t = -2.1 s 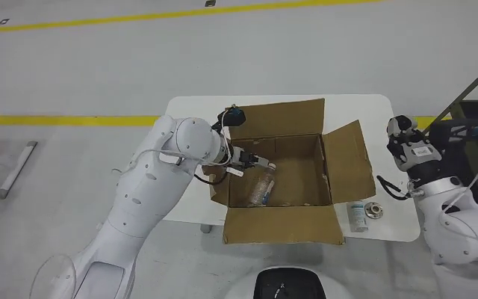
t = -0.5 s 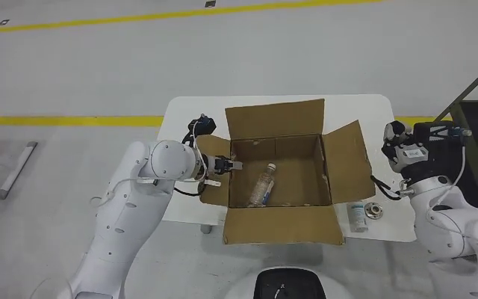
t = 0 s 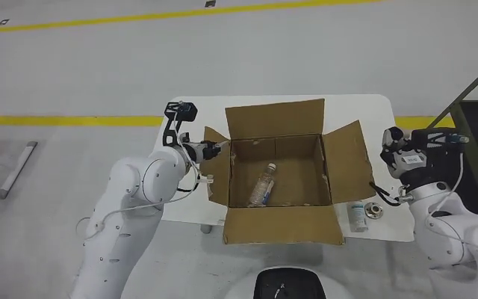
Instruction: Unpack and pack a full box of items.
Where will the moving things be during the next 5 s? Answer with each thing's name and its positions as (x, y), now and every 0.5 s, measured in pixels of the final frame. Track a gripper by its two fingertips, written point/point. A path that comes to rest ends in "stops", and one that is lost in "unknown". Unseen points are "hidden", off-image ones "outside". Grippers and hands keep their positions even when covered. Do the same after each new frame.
white spray bottle: (357, 212) (357, 212) (357, 212) (357, 212) (357, 212) (357, 212) (357, 212) (357, 212) (357, 212) (384, 184) (397, 147)
robot's left gripper: (186, 141)/(230, 145) (183, 125)/(231, 137) (176, 120)/(227, 139) stops
robot's right gripper: (385, 130)/(386, 130) (382, 133)/(383, 133) (424, 154)/(425, 154) (437, 201)/(437, 201) (396, 208)/(396, 208) (371, 205)/(378, 206) (357, 207)/(380, 209) (349, 211)/(372, 212) (350, 213)/(368, 214) (365, 197)/(374, 199) (388, 147)/(395, 150)

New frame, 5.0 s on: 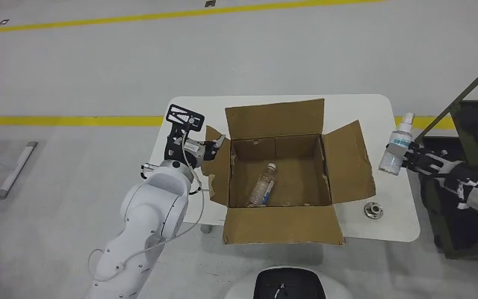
clear plastic water bottle: (263, 186) (263, 186) (263, 186) (263, 186) (261, 186) (259, 186) (249, 186) stops
white spray bottle: (397, 147) (325, 170) (321, 170) (294, 169) (281, 173) (276, 180) (268, 183) (266, 184) (270, 185) (275, 185) (275, 185)
robot's left gripper: (176, 120)/(227, 139) (176, 120)/(227, 139) (159, 121)/(210, 138) (153, 121)/(205, 138) stops
robot's right gripper: (388, 147)/(395, 150) (317, 172)/(326, 172) (314, 173)/(323, 172) (281, 166)/(290, 168) (278, 170)/(286, 172) (273, 180)/(281, 182) (260, 184)/(269, 186) (245, 173)/(282, 178) (314, 144)/(338, 149) (398, 172)/(398, 172) (390, 190)/(391, 190)

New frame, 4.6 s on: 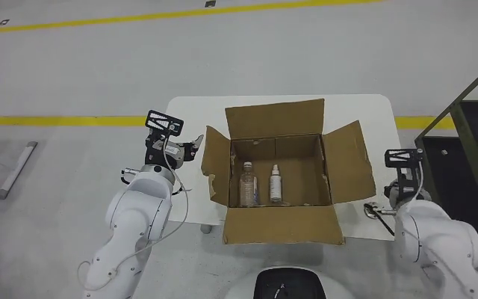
round metal flange: (373, 210) (373, 210) (373, 210) (373, 210) (373, 210) (373, 210) (374, 208) (363, 202) (335, 192) (307, 183) (289, 178)
robot's right gripper: (398, 181)/(399, 181) (390, 190)/(391, 190) (401, 197)/(402, 197) (384, 203)/(391, 202) (369, 209)/(389, 206) (366, 211)/(386, 208) (369, 212)/(380, 210) (379, 187)/(387, 187) (381, 149)/(386, 150) (297, 164)/(303, 163) (285, 179)/(292, 178)

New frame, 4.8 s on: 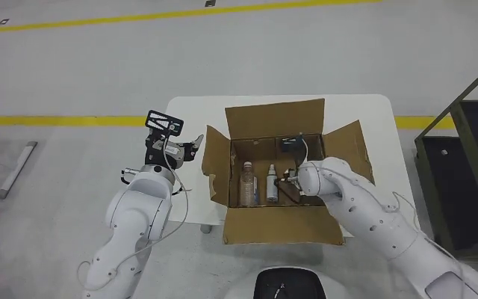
robot's left gripper: (153, 121)/(205, 138) (153, 121)/(205, 138) (153, 121)/(205, 138) (153, 121)/(205, 138) (153, 121)/(205, 138) (153, 121)/(205, 138) (153, 121)/(205, 138) (153, 121)/(205, 138) (162, 125)/(207, 146) (202, 150)/(203, 150) (242, 155)/(243, 155)
robot's right gripper: (288, 176)/(295, 175) (278, 180)/(295, 178) (295, 137)/(301, 136) (356, 123)/(356, 123) (390, 109)/(391, 109) (381, 144)/(382, 144) (325, 154)/(325, 153) (307, 173)/(307, 173) (333, 137)/(333, 137) (358, 129)/(358, 129) (353, 122)/(353, 122)

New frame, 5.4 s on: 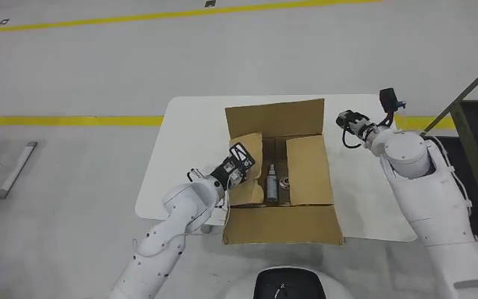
robot's left gripper: (248, 159)/(248, 159) (248, 161)/(248, 162) (242, 155)/(248, 163) (215, 139)/(245, 175) (197, 142)/(231, 177) (198, 143)/(232, 177) (188, 171)/(215, 211) (212, 190)/(222, 238) (217, 175)/(231, 221) (217, 153)/(238, 196) (210, 148)/(235, 186)
robot's right gripper: (339, 114)/(339, 115) (319, 111)/(319, 111) (319, 109)/(319, 109) (318, 121)/(318, 121) (313, 139)/(314, 139) (308, 150)/(308, 150) (307, 150)/(307, 150) (306, 152)/(306, 152) (305, 154)/(305, 154) (331, 121)/(332, 121) (309, 142)/(310, 142)

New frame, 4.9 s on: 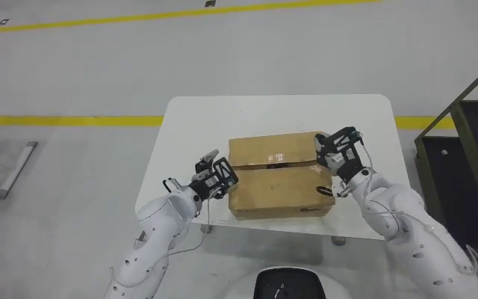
robot's left gripper: (211, 148)/(235, 186) (200, 144)/(227, 180) (183, 160)/(213, 192) (198, 160)/(226, 191) (201, 153)/(230, 181) (194, 143)/(229, 166) (195, 138)/(233, 163) (189, 141)/(225, 168) (184, 160)/(217, 188) (194, 171)/(225, 200) (203, 169)/(232, 196)
robot's right gripper: (314, 137)/(314, 137) (298, 147)/(299, 147) (297, 150)/(297, 150) stops

